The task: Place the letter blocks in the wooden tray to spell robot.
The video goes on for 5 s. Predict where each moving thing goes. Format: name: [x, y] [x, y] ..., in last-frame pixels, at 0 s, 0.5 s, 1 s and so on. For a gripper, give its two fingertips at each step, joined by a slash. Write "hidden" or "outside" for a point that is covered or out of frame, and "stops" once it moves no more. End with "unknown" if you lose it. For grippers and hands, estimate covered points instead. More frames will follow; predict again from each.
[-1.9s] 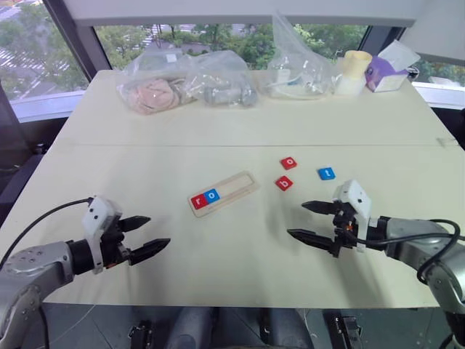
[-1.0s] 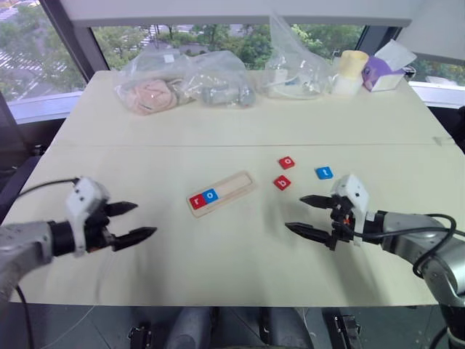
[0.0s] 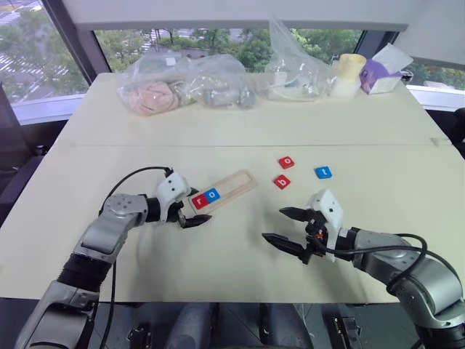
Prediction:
wooden tray: [222, 193] [225, 193] [226, 204] [243, 213] stops
red letter r block: [200, 201] [205, 199] [203, 207] [220, 207] stops
blue letter o block: [212, 195] [218, 193] [218, 203] [235, 209] stops
red letter b block: [282, 182] [283, 182] [284, 182] [283, 182] [281, 182] [280, 181] [280, 181] [280, 179] [324, 204] [323, 221] [323, 230]
left gripper: [199, 190]/[212, 217] [201, 190]/[213, 212] [201, 196]/[208, 222] [222, 196]/[218, 222] [207, 190]/[210, 216] [193, 183]/[202, 209] [182, 186]/[196, 212] [195, 187]/[208, 214] [219, 192]/[227, 225] [216, 197]/[224, 229] [217, 198]/[222, 231]
right gripper: [279, 210]/[262, 234] [282, 207]/[264, 230] [292, 206]/[273, 227] [301, 209]/[281, 230] [293, 193]/[273, 212] [284, 178]/[265, 194] [281, 173]/[264, 188] [280, 172]/[273, 179] [325, 198]/[315, 200] [333, 211]/[305, 213] [338, 217]/[313, 233]

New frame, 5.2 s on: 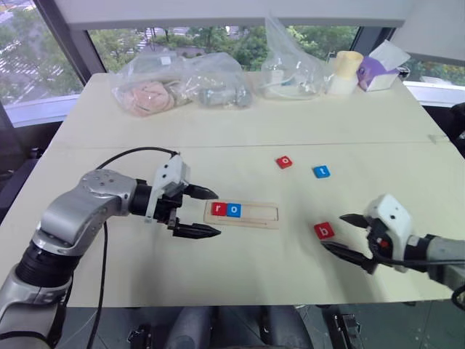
red letter b block: [324, 230] [321, 229] [320, 229] [289, 212] [259, 197] [253, 203] [248, 210] [244, 210] stops
left gripper: [219, 197]/[222, 232] [217, 196]/[221, 230] [214, 201]/[220, 236] [198, 198]/[205, 230] [184, 196]/[192, 225] [191, 193]/[200, 223] [190, 193]/[199, 223] [192, 193]/[202, 224] [195, 185]/[207, 214] [196, 162]/[212, 188] [196, 162]/[213, 188]
right gripper: [339, 217]/[320, 242] [337, 207]/[331, 238] [319, 219]/[320, 238] [291, 205]/[290, 221] [262, 190]/[259, 206] [256, 195]/[253, 210] [251, 200]/[248, 218] [246, 192]/[241, 222] [262, 145]/[244, 170] [294, 141]/[271, 158] [281, 147]/[269, 161]

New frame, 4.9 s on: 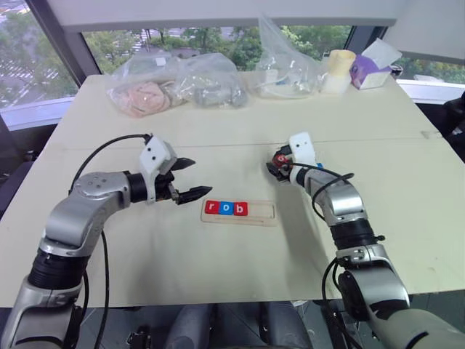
red letter o block: [280, 160] [286, 152] [318, 194] [315, 215] [315, 219] [315, 219] [303, 208] [274, 201] [259, 208] stops
left gripper: [195, 162]/[213, 188] [198, 163]/[214, 189] [232, 185]/[244, 219] [230, 188]/[240, 221] [219, 192]/[225, 225] [220, 197]/[220, 234] [211, 197]/[214, 232] [200, 196]/[205, 229] [198, 196]/[205, 228] [200, 195]/[208, 226] [202, 193]/[210, 224]
right gripper: [280, 148]/[267, 164] [286, 144]/[278, 151] [320, 189]/[310, 192] [318, 210]/[307, 213] [339, 177]/[312, 193] [314, 202]/[310, 233] [303, 200]/[299, 216] [274, 193]/[271, 209] [259, 196]/[257, 216] [256, 190]/[253, 218] [255, 185]/[253, 217]

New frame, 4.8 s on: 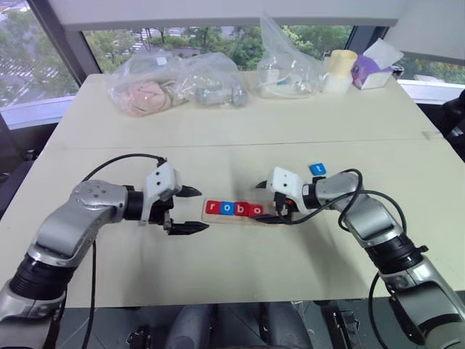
blue letter t block: [318, 169] [317, 169] [317, 169] [317, 169] hidden [317, 170] [318, 170] [317, 169] [315, 169] [319, 185] [315, 209]
left gripper: [202, 194]/[209, 225] [203, 191]/[211, 222] [203, 191]/[211, 222] [204, 191]/[212, 222] [204, 191]/[213, 222] [207, 190]/[216, 221] [209, 186]/[219, 216] [222, 170]/[235, 200] [228, 166]/[242, 195] [228, 177]/[239, 208] [230, 188]/[240, 220]
right gripper: [255, 187]/[253, 218] [254, 182]/[253, 215] [267, 177]/[261, 207] [269, 174]/[262, 205] [267, 164]/[260, 195] [271, 154]/[260, 182] [300, 132]/[277, 152] [318, 143]/[292, 154] [319, 161]/[302, 166] [320, 180]/[311, 184] [318, 204]/[307, 207]

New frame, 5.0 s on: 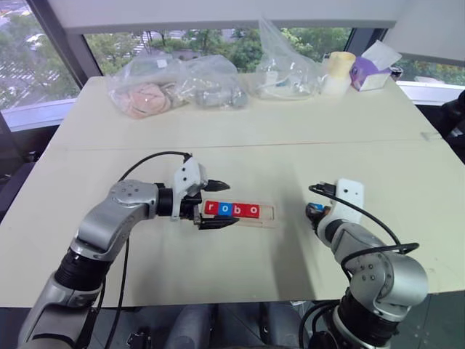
blue letter t block: [315, 209] [313, 212] [311, 212] [311, 211] [290, 209] [274, 210] [274, 210] [273, 211] stops
left gripper: [230, 188]/[240, 220] [224, 189]/[231, 221] [221, 194]/[226, 228] [218, 198]/[222, 232] [213, 196]/[218, 229] [211, 193]/[217, 226] [212, 192]/[219, 225] [214, 192]/[221, 224] stops
right gripper: [318, 204]/[307, 207] [341, 170]/[318, 177] [328, 181]/[314, 201] [311, 201]/[308, 221] [289, 201]/[287, 217] [272, 202]/[272, 218] [272, 203]/[271, 218] [272, 203]/[271, 219] [270, 198]/[268, 224] [283, 190]/[277, 220] [286, 183]/[278, 211]

